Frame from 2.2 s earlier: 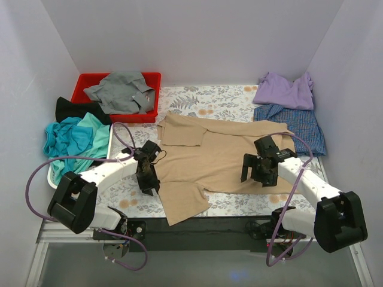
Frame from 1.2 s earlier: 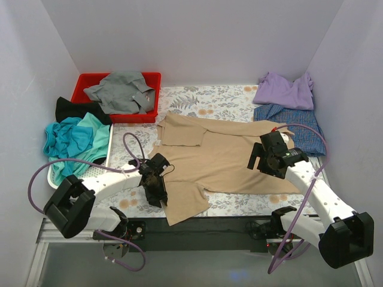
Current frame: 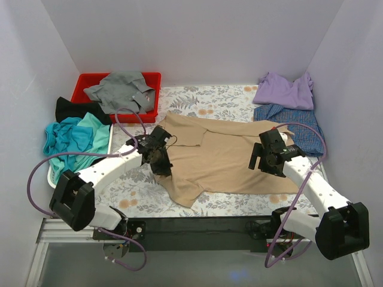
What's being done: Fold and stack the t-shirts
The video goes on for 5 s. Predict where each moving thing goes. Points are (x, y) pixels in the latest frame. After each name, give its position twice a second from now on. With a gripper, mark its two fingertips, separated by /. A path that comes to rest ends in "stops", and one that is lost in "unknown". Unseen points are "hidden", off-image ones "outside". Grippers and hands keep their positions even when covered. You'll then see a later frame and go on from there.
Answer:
tan t-shirt: (222, 157) (223, 155) (224, 154) (224, 153) (224, 153) (224, 152) (225, 152) (226, 151) stops
robot's left gripper: (170, 174)/(171, 174) (181, 155)/(182, 154) (176, 147)/(177, 147) (172, 148)/(173, 148) (172, 149)/(173, 149) (170, 150)/(172, 149) (166, 149)/(168, 149) (163, 157)/(164, 156) (161, 159)/(162, 158) (165, 159)/(167, 158) (168, 160)/(170, 159)
robot's right gripper: (254, 168)/(274, 173) (242, 166)/(261, 169) (208, 164)/(221, 164) (193, 178)/(205, 178) (187, 177)/(196, 177) (189, 176)/(189, 176) (190, 160)/(190, 160) (207, 153)/(207, 153) (207, 139)/(208, 139) (202, 143)/(210, 142) (201, 141)/(210, 140)

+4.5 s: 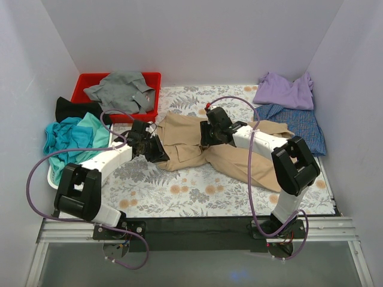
robot's left gripper: (167, 159)/(169, 158) (168, 162)/(171, 161) (168, 165)/(169, 164) (159, 163)/(160, 163) (168, 158)/(170, 157) (176, 155)/(179, 154) (177, 155)/(178, 155) (181, 142)/(182, 142) (179, 127)/(180, 127) (175, 126)/(178, 124) (174, 121)/(178, 119)
robot's right gripper: (201, 143)/(210, 141) (201, 141)/(210, 140) (202, 143)/(210, 142) (200, 145)/(208, 144) (195, 150)/(203, 149) (195, 150)/(203, 149) (195, 150)/(203, 149) (198, 149)/(207, 148) (199, 148)/(208, 146) (196, 151)/(204, 149) (193, 149)/(201, 146)

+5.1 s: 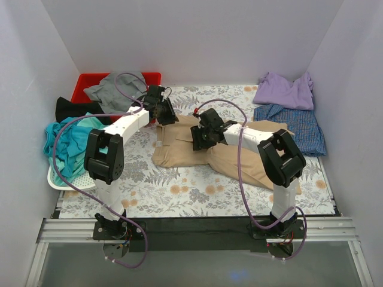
tan t-shirt: (227, 149) (227, 149) (227, 149) (226, 150) (223, 150) (220, 150) (218, 151) (218, 150) (217, 149) (215, 148) (214, 147)
robot's left gripper: (175, 122)/(178, 120) (176, 130)/(179, 128) (188, 138)/(191, 137) (176, 143)/(179, 143) (166, 145)/(169, 145) (173, 145)/(176, 144) (174, 144)/(177, 143) (174, 144)/(177, 144) (172, 145)/(174, 144) (170, 146)/(172, 145) (168, 147)/(170, 147)
robot's right gripper: (194, 148)/(202, 146) (206, 127)/(215, 125) (238, 153)/(249, 153) (254, 169)/(267, 177) (261, 184)/(273, 194) (260, 187)/(272, 198) (259, 187)/(269, 198) (264, 191)/(264, 191) (268, 183)/(268, 183) (273, 176)/(273, 176) (273, 164)/(273, 164)

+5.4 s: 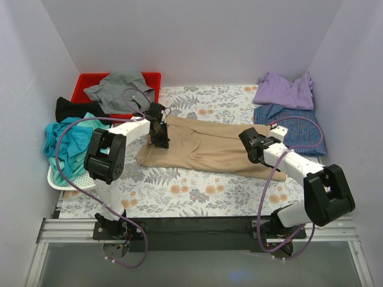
tan t-shirt: (214, 148) (214, 148) (212, 149) (209, 153) (208, 155) (207, 155) (209, 152) (212, 152) (214, 157) (213, 159) (212, 160)
robot's left gripper: (165, 147)/(168, 147) (164, 147)/(166, 146) (168, 146)/(170, 145) (176, 130)/(178, 129) (178, 129)/(180, 128) (174, 124)/(177, 123) (171, 149)/(174, 148) (184, 127)/(187, 126) (198, 118)/(201, 117) (206, 119)/(209, 118) (181, 104)/(184, 103)
robot's right gripper: (265, 156)/(282, 164) (232, 151)/(249, 154) (231, 140)/(248, 140) (232, 157)/(249, 156) (228, 166)/(245, 165) (228, 165)/(245, 164) (228, 166)/(245, 165) (219, 177)/(236, 174) (199, 193)/(214, 187) (196, 183)/(212, 175) (225, 125)/(243, 125)

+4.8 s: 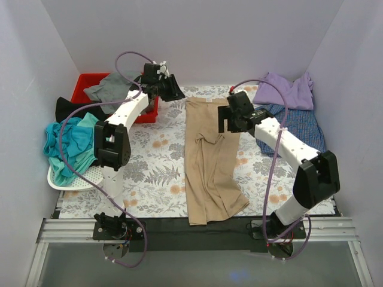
robot's left gripper: (182, 99)/(186, 97) (181, 120)/(184, 119) (182, 120)/(186, 119) (183, 122)/(186, 120) (183, 122)/(186, 121) (183, 122)/(186, 121) (185, 121)/(188, 120) (196, 111)/(198, 109) (197, 114)/(200, 113) (197, 119)/(199, 118) (194, 123)/(197, 121)
robot's right gripper: (221, 129)/(240, 127) (224, 108)/(235, 110) (223, 107)/(230, 108) (225, 115)/(232, 116) (228, 119)/(229, 119) (231, 118)/(231, 118) (233, 115)/(235, 115) (241, 99)/(246, 100) (238, 104)/(242, 105) (229, 99)/(235, 100) (228, 91)/(236, 91)

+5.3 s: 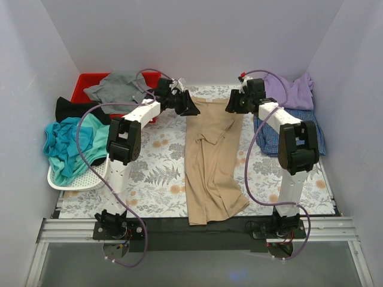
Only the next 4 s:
tan t-shirt: (212, 160) (211, 157) (209, 151) stops
robot's left gripper: (198, 115)/(201, 113) (199, 124)/(202, 122) (189, 113)/(192, 111) (194, 111)/(197, 109) (183, 147)/(187, 145) (184, 182)/(188, 180) (189, 193)/(193, 192) (189, 196)/(193, 195) (184, 204)/(188, 203)
robot's right gripper: (226, 108)/(234, 109) (224, 116)/(231, 116) (213, 103)/(221, 103) (215, 101)/(224, 99) (202, 156)/(210, 153) (206, 177)/(214, 174) (204, 160)/(213, 156) (209, 146)/(218, 143) (211, 142)/(220, 140)

